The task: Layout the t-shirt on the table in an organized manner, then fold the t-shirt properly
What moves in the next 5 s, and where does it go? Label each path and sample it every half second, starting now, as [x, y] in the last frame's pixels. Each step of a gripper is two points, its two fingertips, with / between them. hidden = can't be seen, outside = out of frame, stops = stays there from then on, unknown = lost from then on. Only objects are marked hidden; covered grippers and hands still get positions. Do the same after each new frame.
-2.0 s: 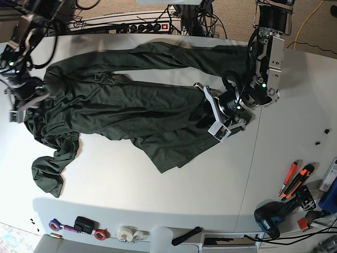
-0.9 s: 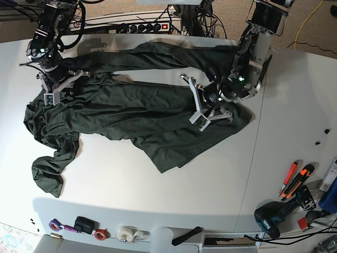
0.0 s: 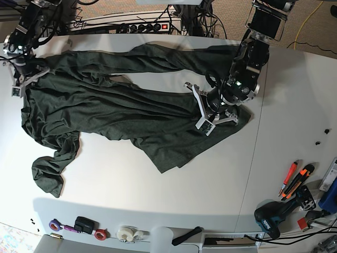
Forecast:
dark green long-sleeved t-shirt: [127, 104] [126, 104] [126, 104] [123, 103] [123, 103] [123, 103] [123, 103] [124, 102] [122, 100] [120, 97] [120, 96]
robot's left gripper: [196, 118]/[196, 118] [197, 118]/[196, 118] [197, 118]/[196, 118] [197, 118]/[196, 118] [197, 118]/[196, 118] [196, 119]/[196, 119] [205, 138]/[199, 134] [228, 121]/[224, 118] [225, 108]/[224, 108] [217, 91]/[216, 90] [217, 100]/[213, 98]
robot's right gripper: [40, 80]/[36, 79] [20, 79]/[15, 78] [41, 77]/[37, 77] [18, 70]/[14, 68] [13, 83]/[9, 82] [19, 92]/[15, 90] [43, 74]/[39, 73] [42, 70]/[38, 69] [28, 67]/[24, 66] [27, 67]/[23, 66] [16, 86]/[8, 83]

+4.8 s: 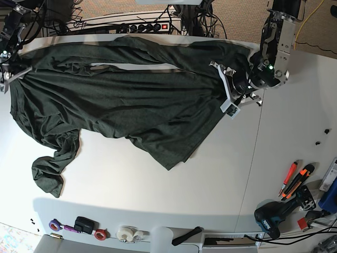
robot's left gripper: [218, 99]/[214, 96] [214, 122]/[210, 119] [201, 162]/[197, 159] [200, 180]/[190, 177] [174, 170]/[164, 168] [164, 166]/[162, 166] [184, 198]/[184, 198] [207, 206]/[206, 206] [215, 192]/[208, 192] [185, 181]/[183, 181] [170, 176]/[162, 171]
robot's right gripper: [26, 71]/[17, 69] [15, 100]/[6, 97] [66, 120]/[58, 118] [127, 115]/[118, 118] [123, 106]/[113, 109] [124, 109]/[115, 110] [124, 109]/[115, 110] [124, 109]/[115, 110] [123, 109]/[115, 110] [122, 106]/[113, 108] [130, 93]/[121, 96]

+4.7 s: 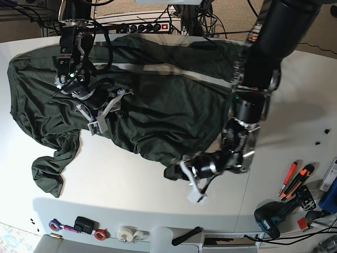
robot's left gripper: [169, 177]/[168, 177] [170, 169]/[162, 163] [166, 162]/[165, 161] [144, 162]/[143, 162] [174, 136]/[174, 135] [183, 144]/[179, 141] [170, 166]/[161, 159] [166, 154]/[157, 146] [162, 154]/[153, 147] [155, 147]/[149, 142] [161, 192]/[160, 191]
robot's right gripper: [128, 110]/[119, 113] [131, 88]/[121, 90] [129, 87]/[120, 90] [128, 87]/[118, 89] stops

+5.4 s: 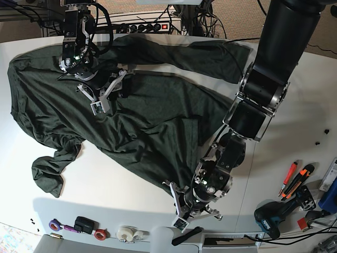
robot's left gripper: [180, 216]/[180, 216] [188, 231]/[173, 222] [197, 195]/[191, 192] [210, 170]/[209, 170] [203, 135]/[202, 135] [206, 118]/[206, 118] [207, 108]/[206, 108] [207, 109]/[207, 109] [207, 108]/[207, 107] [204, 97]/[204, 97] [214, 95]/[214, 95]
robot's right gripper: [126, 87]/[116, 90] [126, 87]/[116, 90] [118, 92]/[108, 94] [118, 145]/[108, 147] [154, 188]/[147, 190] [164, 172]/[164, 172] [140, 178]/[140, 178] [166, 173]/[166, 173] [143, 172]/[143, 172] [123, 197]/[123, 197] [93, 205]/[93, 205]

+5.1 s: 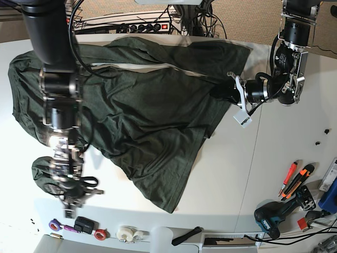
robot's right gripper: [84, 201]/[83, 201] [86, 178]/[85, 178] [75, 146]/[75, 146] [76, 143]/[76, 143] [60, 165]/[60, 165] [52, 190]/[52, 190] [63, 138]/[62, 138] [53, 145]/[53, 145] [34, 187]/[34, 187] [38, 186]/[38, 186] [39, 135]/[38, 135]

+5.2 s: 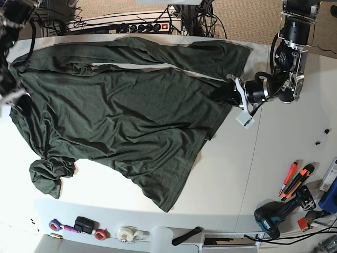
robot's left gripper: [214, 101]/[214, 101] [199, 103]/[198, 103] [202, 105]/[201, 105] [208, 112]/[207, 112] [219, 108]/[219, 107] [210, 113]/[206, 107] [209, 115]/[204, 109] [196, 115]/[191, 109] [196, 115]/[191, 109] [196, 110]/[191, 104] [197, 109]/[192, 104]
robot's right gripper: [32, 113]/[32, 113] [41, 77]/[41, 77] [45, 69]/[45, 69] [37, 64]/[37, 64] [37, 64]/[36, 64] [34, 76]/[33, 75] [21, 48]/[19, 45] [31, 40]/[30, 37] [39, 54]/[37, 51] [45, 52]/[44, 48] [39, 48]/[39, 44]

